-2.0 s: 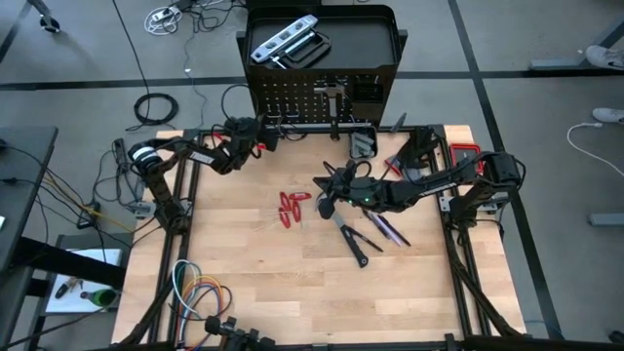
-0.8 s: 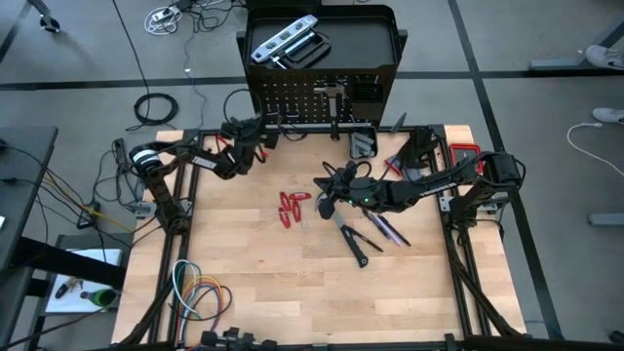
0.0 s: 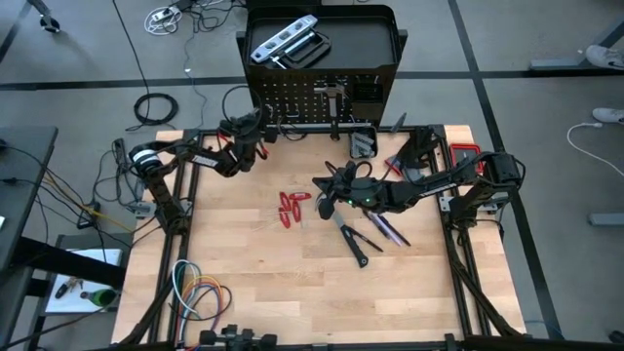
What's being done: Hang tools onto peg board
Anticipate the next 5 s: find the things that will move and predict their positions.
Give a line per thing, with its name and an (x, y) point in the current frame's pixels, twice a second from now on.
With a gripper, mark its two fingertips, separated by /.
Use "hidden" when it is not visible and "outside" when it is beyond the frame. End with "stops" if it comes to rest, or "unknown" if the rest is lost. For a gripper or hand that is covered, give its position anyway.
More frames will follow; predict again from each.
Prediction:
black-framed safety glasses: hidden hidden (255, 114) (250, 118) (255, 141) (253, 182) (249, 188) stops
robot's left gripper: (251, 114)/(252, 114) (247, 115)/(247, 115) (241, 110)/(242, 110) (236, 114)/(236, 114) (246, 127)/(247, 127) (256, 167)/(256, 167) (248, 171)/(250, 175) (270, 140)/(278, 147) (275, 131)/(288, 139) (276, 124)/(291, 131) (280, 125)/(287, 128)

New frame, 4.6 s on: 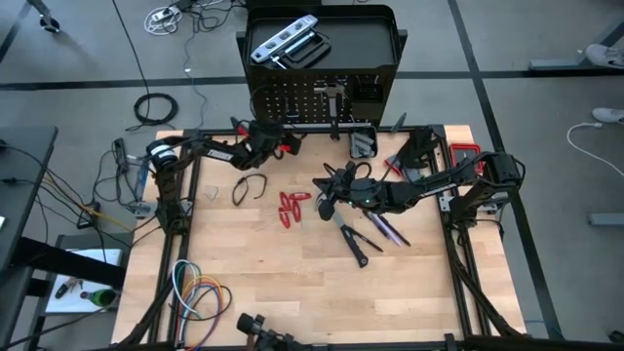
black-framed safety glasses: (291, 130) (289, 128) (288, 126) (288, 125) (287, 124) (286, 123) (285, 121) (282, 117) (279, 112) stops
robot's left gripper: (277, 124)/(291, 129) (281, 125)/(284, 126) (277, 123)/(278, 123) (275, 119)/(276, 119) (271, 117)/(272, 117) (270, 116)/(272, 116) (267, 115)/(268, 114) (262, 113)/(263, 113) (261, 109)/(262, 108) (265, 107)/(267, 107) (259, 104)/(261, 104)

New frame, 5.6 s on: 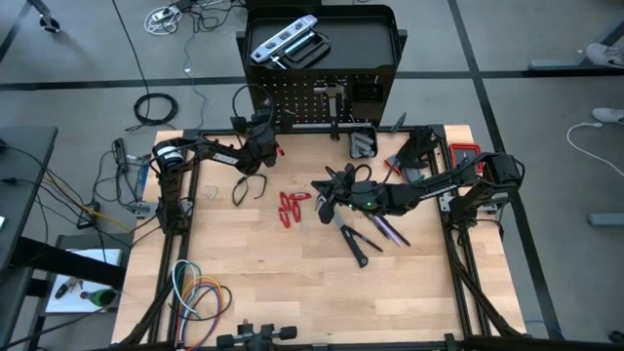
black-framed safety glasses: (278, 112) (278, 112) (278, 112) (277, 110) (278, 111) (278, 112) (279, 114) (279, 114) (280, 114) (280, 117) (282, 124)
robot's left gripper: (261, 104)/(262, 104) (259, 101)/(261, 101) (259, 100)/(261, 100) (252, 102)/(254, 101) (256, 104)/(258, 104) (255, 106)/(257, 106) (263, 105)/(265, 104) (263, 105)/(266, 105) (271, 103)/(274, 103) (270, 103)/(273, 104) (272, 120)/(275, 121)

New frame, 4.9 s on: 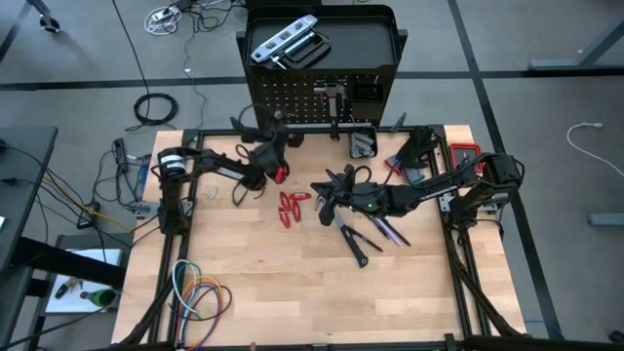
black-framed safety glasses: (281, 120) (286, 140) (282, 146) (282, 148) (285, 156) (283, 152) (281, 149) stops
robot's left gripper: (271, 114)/(273, 115) (277, 135)/(280, 136) (272, 141)/(274, 142) (287, 143)/(289, 144) (280, 149)/(284, 153) (281, 151)/(294, 162) (277, 142)/(294, 154) (294, 164)/(303, 183) (294, 159)/(304, 177) (299, 165)/(310, 182) (311, 155)/(324, 170)
robot's right gripper: (312, 186)/(312, 185) (315, 186)/(316, 185) (317, 184)/(317, 182) (316, 183)/(317, 182) (316, 184)/(317, 183) (317, 185)/(317, 184) (335, 173)/(336, 172) (341, 153)/(343, 151) (328, 155)/(331, 152) (332, 160)/(334, 157) (373, 152)/(375, 151)

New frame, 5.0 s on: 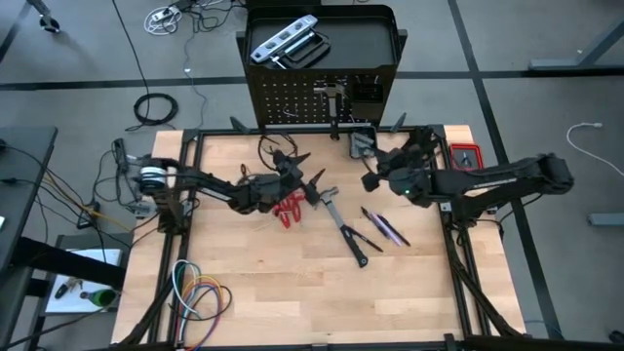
robot's left gripper: (311, 155)/(324, 170) (324, 145)/(339, 159) (316, 129)/(333, 139) (321, 126)/(337, 136) (340, 133)/(353, 146) (345, 135)/(356, 147) (325, 123)/(338, 127) (328, 131)/(342, 134) (327, 120)/(341, 122) (326, 115)/(340, 117) (324, 108)/(342, 110)
robot's right gripper: (373, 152)/(375, 151) (379, 163)/(380, 162) (384, 172)/(385, 171) (376, 176)/(376, 176) (374, 175)/(374, 174) (372, 175)/(373, 174) (371, 173)/(372, 172) stops

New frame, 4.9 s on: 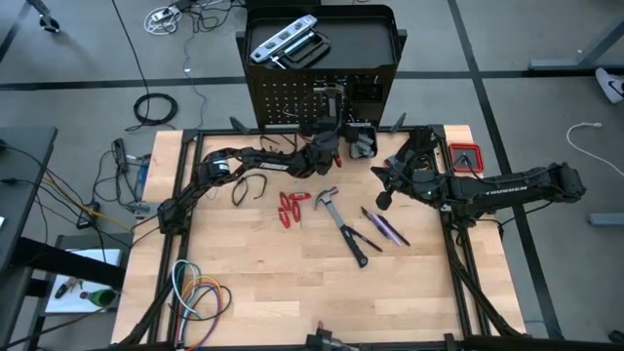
black-handled claw hammer: (332, 110) (332, 110) (332, 110) (332, 110) (333, 111) (334, 112) (334, 112) (335, 113) (335, 114) (337, 118) (341, 129)

